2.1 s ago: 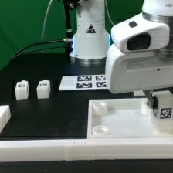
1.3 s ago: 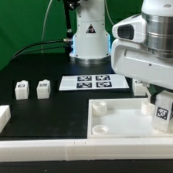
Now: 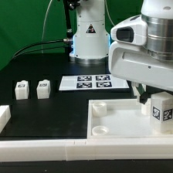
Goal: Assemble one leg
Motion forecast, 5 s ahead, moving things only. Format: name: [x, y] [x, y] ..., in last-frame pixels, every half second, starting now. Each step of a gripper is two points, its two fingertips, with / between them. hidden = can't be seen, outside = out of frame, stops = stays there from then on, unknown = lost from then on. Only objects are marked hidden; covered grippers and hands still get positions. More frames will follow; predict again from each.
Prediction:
gripper: [145, 104]/outside [142, 109]/outside [141, 110]/outside [150, 109]/[165, 107] [151, 108]/[168, 108] [157, 106]/[171, 111] [162, 106]/outside [154, 103]/outside [148, 107]/outside [143, 113]/outside [146, 113]/[171, 108]

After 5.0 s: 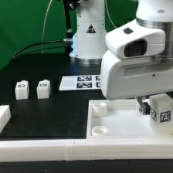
gripper: [146, 113]/[171, 108] [151, 112]/[167, 110] [153, 110]/[170, 113] [158, 108]/[171, 115] [161, 107]/[167, 116] [156, 104]/outside [148, 107]/outside [145, 112]/outside [151, 113]/outside [155, 113]/[171, 113] [156, 111]/[171, 115]

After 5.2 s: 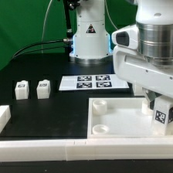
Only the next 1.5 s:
white square tabletop: [130, 118] [130, 114] [131, 112] [128, 119]
gripper: [157, 110]/[171, 116] [161, 108]/[167, 116] [164, 107]/[164, 116] [165, 103]/[167, 121]

